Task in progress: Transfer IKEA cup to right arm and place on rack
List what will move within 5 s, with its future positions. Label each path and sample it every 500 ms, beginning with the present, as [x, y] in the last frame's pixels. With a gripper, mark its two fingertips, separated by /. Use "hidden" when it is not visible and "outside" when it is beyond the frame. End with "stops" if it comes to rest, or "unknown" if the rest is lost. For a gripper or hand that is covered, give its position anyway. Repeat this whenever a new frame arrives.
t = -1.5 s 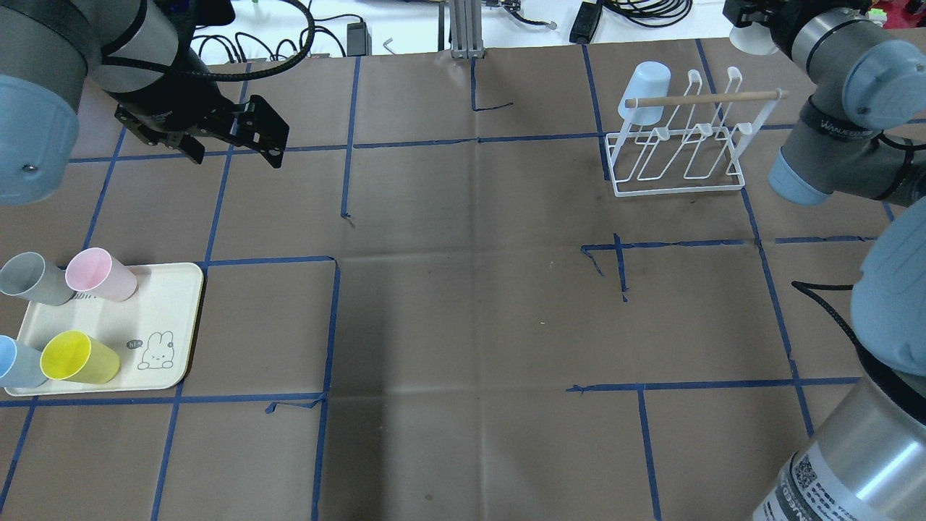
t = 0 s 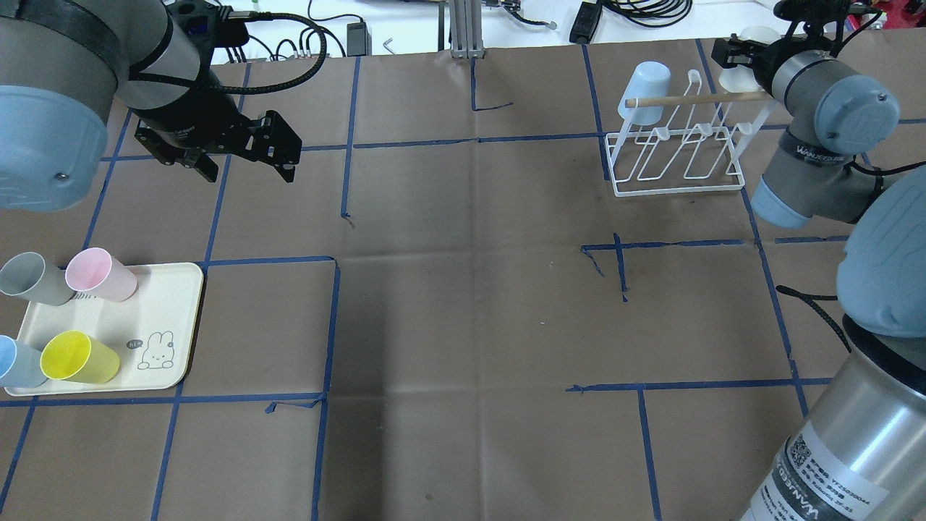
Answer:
white cup: [739, 77] [734, 84] [728, 91] [728, 91] [728, 91] [728, 91] hidden hidden hidden hidden hidden
robot's right gripper: [731, 37]/[765, 36] [718, 39]/[765, 39] [718, 23]/[773, 23] [725, 18]/[784, 21] [694, 64]/[756, 70] [666, 113]/[735, 121] [649, 158]/[728, 161] [644, 180]/[726, 181] stops

